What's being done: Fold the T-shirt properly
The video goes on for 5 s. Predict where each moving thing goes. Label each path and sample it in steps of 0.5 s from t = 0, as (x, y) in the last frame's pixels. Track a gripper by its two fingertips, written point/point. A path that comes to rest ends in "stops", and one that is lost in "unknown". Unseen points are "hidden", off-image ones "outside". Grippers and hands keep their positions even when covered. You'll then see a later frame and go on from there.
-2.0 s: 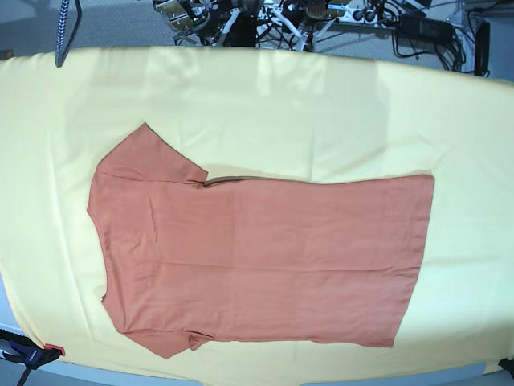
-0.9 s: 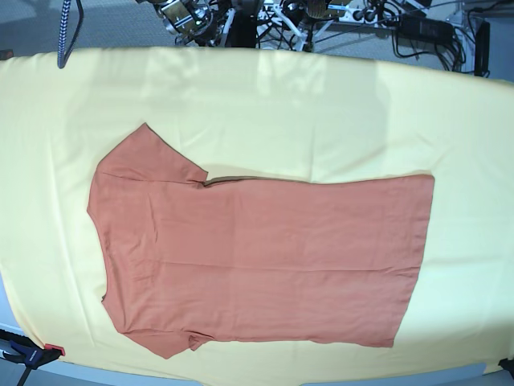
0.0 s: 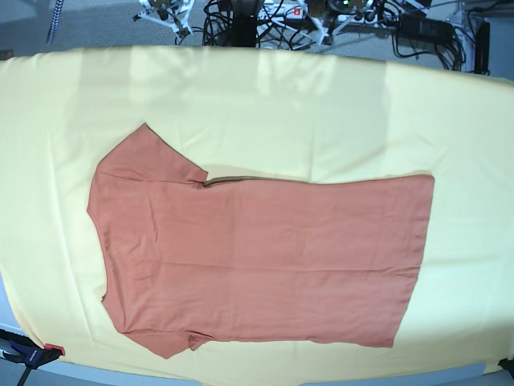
salmon-red T-shirt: (247, 254) (247, 254) (247, 254) (247, 254) (247, 254) (247, 254) (247, 254) (247, 254) (247, 255) (246, 253) (238, 230)
robot's left gripper: (306, 16)/(306, 16) outside outside (379, 8)/(379, 8) (398, 62)/(397, 62) (416, 151)/(416, 151) (419, 184)/(409, 157) (411, 211)/(404, 183) (406, 201)/(405, 199) (407, 203)/(406, 201) (412, 182)/(412, 180)
robot's right gripper: (180, 12)/(179, 12) outside outside outside (64, 46)/(63, 47) (106, 129)/(105, 130) (141, 126)/(119, 145) (142, 126)/(120, 145) (151, 120)/(130, 141) (141, 149)/(138, 151) (125, 113)/(123, 116)

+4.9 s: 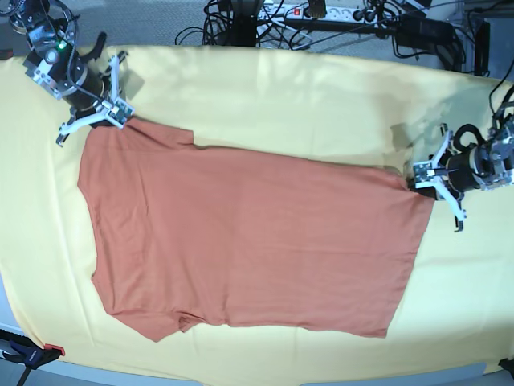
salmon-red T-shirt: (239, 236) (231, 204) (236, 199) (240, 194) (243, 194) (240, 201) stops
robot's left gripper: (411, 192)/(410, 190) (422, 152)/(422, 150) (425, 99)/(425, 96) (410, 101)/(410, 98) (395, 141)/(395, 139) (395, 163)/(395, 161) (398, 194)/(397, 192) (414, 216)/(407, 190) (415, 169)/(415, 141) (412, 168)/(412, 141) (416, 167)/(416, 140)
robot's right gripper: (125, 126)/(123, 128) (101, 89)/(100, 91) (96, 68)/(94, 71) (109, 93)/(107, 96) (96, 136)/(94, 139) (93, 147)/(91, 149) (98, 145)/(96, 147) (98, 152)/(75, 173) (104, 111)/(85, 137) (90, 118)/(84, 127) (87, 122)/(84, 126)

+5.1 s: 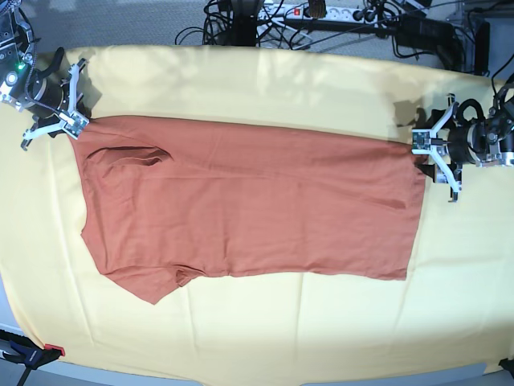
salmon-red T-shirt: (238, 202) (238, 203) (238, 203) (227, 183) (223, 165) (225, 152) (226, 145) stops
robot's left gripper: (416, 167)/(417, 140) (412, 158)/(412, 156) (417, 171)/(417, 169) (416, 153)/(416, 151) (419, 116)/(419, 114) (420, 96)/(420, 93) (422, 129)/(423, 115) (456, 242)/(445, 226) (424, 227)/(411, 223) (373, 209)/(366, 207) (370, 210)/(369, 210)
robot's right gripper: (90, 121)/(83, 130) (86, 126)/(84, 129) (81, 130)/(79, 132) (66, 106)/(64, 108) (58, 75)/(57, 78) (62, 61)/(61, 64) (64, 67)/(50, 95) (33, 130)/(12, 154) (40, 130)/(18, 154) (45, 136)/(22, 159) (50, 204)/(24, 212)

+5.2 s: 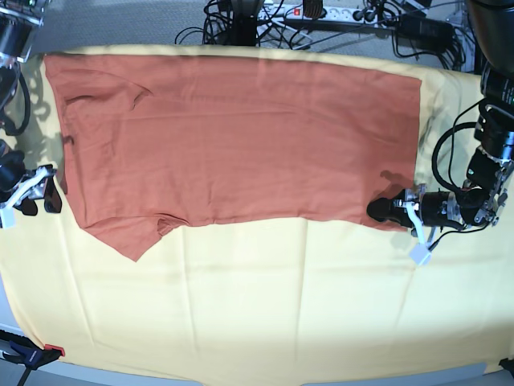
salmon-red T-shirt: (226, 145) (228, 150) (229, 154) (231, 159) (229, 181) (228, 184) (227, 182) (227, 178) (227, 173) (222, 166) (215, 157)
robot's left gripper: (370, 209)/(370, 209) (370, 209)/(370, 209) (370, 210)/(370, 210) (377, 226)/(376, 226) (376, 265)/(376, 265) (372, 255)/(372, 255) (367, 252)/(367, 252) (376, 252)/(375, 252) (389, 245)/(388, 245) (383, 211)/(382, 210) (389, 182)/(389, 182)
robot's right gripper: (61, 217)/(39, 220) (74, 237)/(61, 229) (108, 233)/(101, 231) (92, 251)/(90, 251) (87, 263)/(85, 262) (101, 253)/(99, 253) (95, 252)/(94, 252) (90, 245)/(88, 245) (94, 242)/(92, 242) (96, 232)/(94, 232) (84, 227)/(82, 227)

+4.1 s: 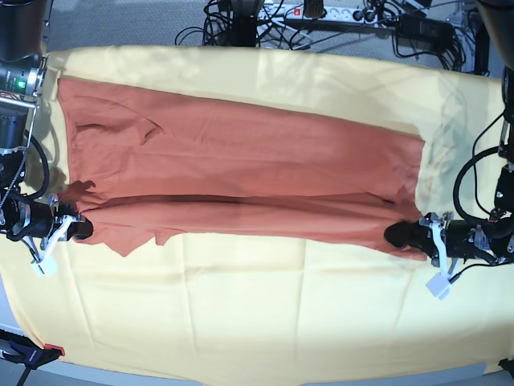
salmon-red T-shirt: (227, 172) (220, 164) (214, 155) (207, 147) (207, 146) (207, 146) (206, 145) (209, 145) stops
robot's left gripper: (388, 239)/(388, 238) (377, 190)/(377, 190) (389, 176)/(389, 175) (389, 168)/(381, 156) (387, 173)/(379, 161) (387, 173)/(379, 161) (387, 173)/(379, 161) (388, 173)/(379, 161) (388, 173)/(380, 161) (397, 173)/(389, 162) (429, 208)/(420, 196)
robot's right gripper: (94, 241)/(92, 241) (94, 230)/(92, 230) (85, 222)/(83, 223) (101, 242)/(86, 242) (127, 224)/(109, 227) (138, 214)/(137, 214) (133, 230)/(132, 231) (115, 170)/(114, 171) (107, 168)/(106, 168) (102, 149)/(101, 150) (94, 159)/(83, 173)

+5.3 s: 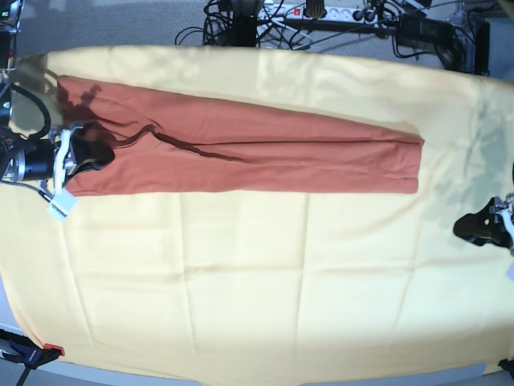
salmon-red T-shirt: (212, 145) (212, 146) (212, 146) (212, 147) (212, 149) (209, 150) (200, 149) (190, 148) (181, 146) (177, 145) (177, 145)
robot's left gripper: (460, 240)/(450, 232) (468, 181)/(458, 177) (419, 167)/(410, 165) (394, 156)/(391, 155) (401, 175)/(400, 174) (388, 177)/(387, 176) (330, 162)/(329, 160) (271, 174)/(270, 172) (248, 172)/(243, 164) (248, 171)/(246, 169) (269, 165)/(269, 165)
robot's right gripper: (113, 163)/(112, 163) (120, 142)/(119, 143) (122, 139)/(121, 140) (122, 140)/(121, 141) (121, 141)/(121, 141) (121, 141)/(121, 142) (122, 141)/(121, 142) (122, 141)/(121, 142) (122, 141)/(121, 142) (122, 143)/(120, 144) (127, 182)/(105, 198)

